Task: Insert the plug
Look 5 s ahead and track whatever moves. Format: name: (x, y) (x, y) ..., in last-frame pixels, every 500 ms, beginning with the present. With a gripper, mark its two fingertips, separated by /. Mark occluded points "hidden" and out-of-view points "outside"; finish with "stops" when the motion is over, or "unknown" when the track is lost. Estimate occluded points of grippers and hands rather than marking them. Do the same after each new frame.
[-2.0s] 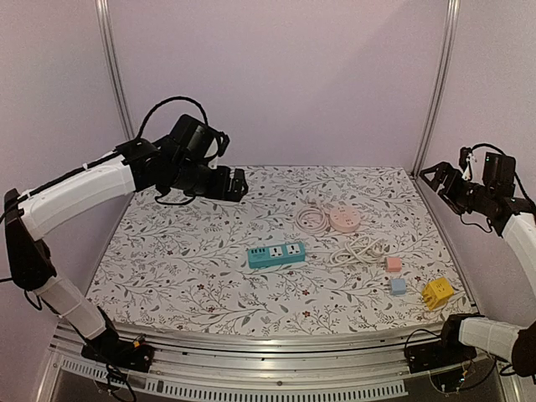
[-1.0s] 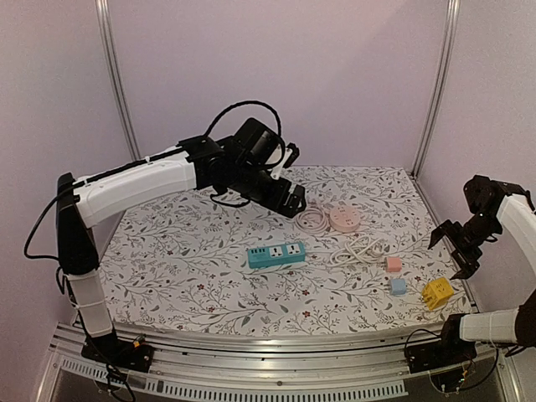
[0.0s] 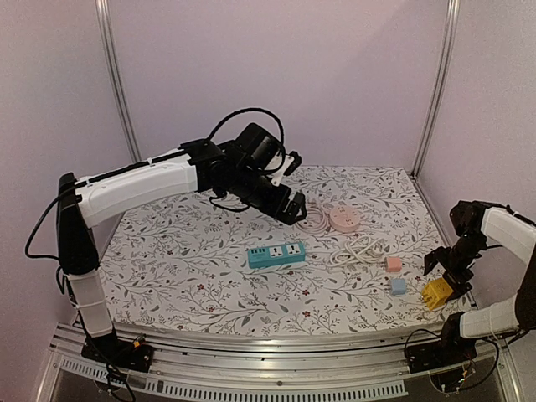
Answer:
yellow cube plug adapter: (437, 293) (436, 289) (435, 275) (433, 237) (428, 208) (417, 193) (408, 186) (397, 183) (391, 181) (379, 198) (365, 187)
robot's left gripper: (274, 203)/(304, 217) (274, 204)/(306, 215) (275, 204)/(307, 212) (282, 201)/(315, 202) (301, 180)/(331, 169) (340, 186)/(371, 176) (369, 187)/(399, 180) (374, 190)/(403, 183) (375, 186)/(398, 179) (367, 199)/(385, 194) (354, 195)/(370, 188)
robot's right gripper: (427, 274)/(447, 300) (430, 275)/(445, 294) (432, 264)/(445, 279) (434, 227)/(445, 245) (428, 193)/(436, 213) (419, 179)/(426, 200) (411, 172)/(417, 193) (398, 171)/(404, 192) (391, 167)/(398, 188) (386, 158)/(395, 185) (387, 154)/(400, 180)

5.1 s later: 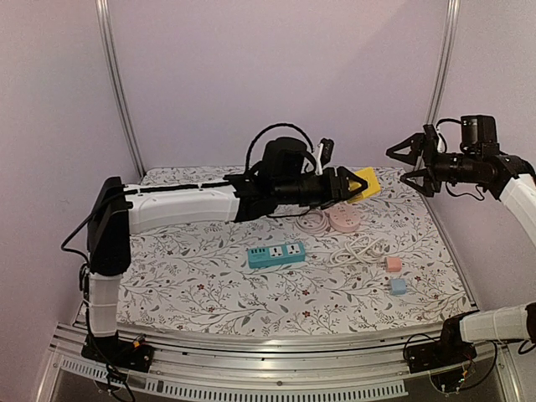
yellow cube plug adapter: (363, 184) (349, 180) (360, 157) (371, 169) (378, 178) (380, 184) (381, 186) (380, 189) (379, 191) (385, 184) (402, 171)
robot's left gripper: (349, 192)/(365, 185) (338, 190)/(346, 179) (351, 168)/(351, 155) (362, 182)/(363, 169) (372, 192)/(374, 178) (372, 194)/(375, 182) (373, 196)/(377, 184) (373, 196)/(377, 184) (360, 205)/(370, 188) (313, 198)/(333, 193) (240, 203)/(268, 219)
robot's right gripper: (387, 153)/(400, 178) (381, 165)/(383, 182) (388, 166)/(379, 185) (395, 167)/(381, 187) (394, 171)/(382, 191) (391, 177)/(382, 194) (387, 180)/(381, 195) (387, 180)/(381, 194) (385, 186)/(380, 200) (386, 176)/(390, 190) (402, 162)/(412, 178)

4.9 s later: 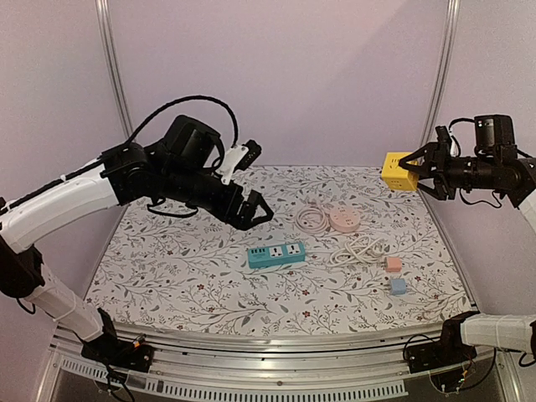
yellow cube plug adapter: (400, 171) (413, 176) (410, 192) (407, 194) (407, 196) (408, 200) (408, 204) (395, 202) (369, 203) (341, 220) (315, 237)
teal power strip: (276, 255) (276, 255) (276, 255) (276, 255) (277, 255) (285, 272) (291, 285) stops
robot's left gripper: (243, 201)/(271, 216) (226, 236)/(249, 254) (231, 244)/(248, 266) (247, 245)/(262, 265) (257, 254)/(269, 270) (268, 273)/(279, 286) (274, 287)/(292, 304) (269, 259)/(295, 281) (230, 215)/(262, 233) (213, 207)/(246, 223) (189, 213)/(221, 227)
robot's right gripper: (400, 164)/(410, 180) (410, 168)/(425, 183) (407, 186)/(421, 199) (403, 188)/(418, 200) (403, 190)/(418, 202) (404, 192)/(419, 204) (404, 198)/(419, 210) (393, 197)/(407, 206) (365, 199)/(379, 204) (333, 224)/(348, 226) (308, 236)/(324, 234)

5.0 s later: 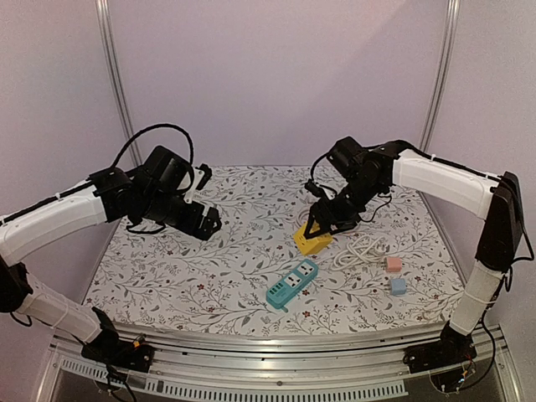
yellow cube plug adapter: (312, 238) (310, 249) (312, 255) (312, 259) (311, 260) (311, 262) (310, 262) (305, 257) (311, 265) (317, 273) (317, 273)
robot's left gripper: (189, 213)/(220, 226) (190, 212)/(220, 224) (187, 214)/(216, 226) (185, 213)/(214, 225) (185, 214)/(214, 226) (185, 214)/(214, 226) (184, 214)/(214, 226) (186, 217)/(215, 228) (191, 221)/(218, 231) (210, 230)/(235, 242) (215, 235)/(240, 249)
robot's right gripper: (307, 237)/(323, 235) (303, 248)/(321, 243) (305, 254)/(323, 248) (305, 259)/(321, 251) (304, 261)/(321, 252) (303, 264)/(319, 253) (303, 265)/(319, 253) (297, 259)/(314, 248) (302, 264)/(318, 253) (311, 276)/(328, 265) (310, 275)/(327, 265)

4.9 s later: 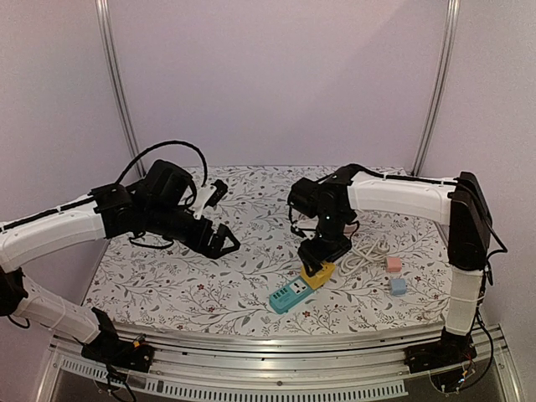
robot's left gripper: (214, 234)/(239, 247) (218, 235)/(244, 250) (219, 236)/(245, 252) (220, 237)/(246, 253) (217, 236)/(244, 251) (214, 235)/(242, 249) (213, 235)/(241, 249) (213, 232)/(241, 247) (217, 229)/(245, 244) (218, 227)/(246, 242) (213, 206)/(244, 221)
robot's right gripper: (310, 275)/(328, 265) (308, 276)/(326, 266) (309, 277)/(327, 266) (307, 278)/(326, 267) (308, 280)/(327, 270) (307, 281)/(326, 270) (306, 281)/(325, 269) (306, 281)/(325, 269) (305, 283)/(329, 267) (294, 270)/(326, 253) (301, 244)/(335, 230)

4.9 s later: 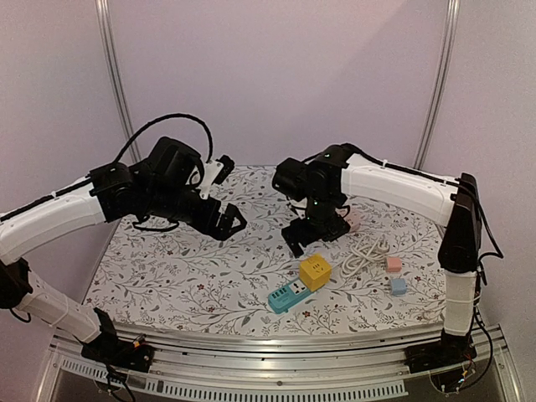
robot's left gripper: (215, 210)/(245, 226) (204, 191)/(238, 206) (200, 175)/(235, 187) (214, 177)/(247, 189) (226, 187)/(256, 200) (231, 194)/(260, 207) (230, 195)/(259, 208) (230, 200)/(258, 212) (230, 202)/(257, 215) (233, 206)/(261, 219) (235, 207)/(263, 220)
robot's right gripper: (297, 255)/(330, 239) (317, 217)/(353, 209) (355, 208)/(392, 215) (383, 239)/(416, 252) (393, 250)/(418, 266) (394, 267)/(416, 286) (393, 273)/(408, 295) (392, 272)/(405, 293) (391, 275)/(403, 293) stops

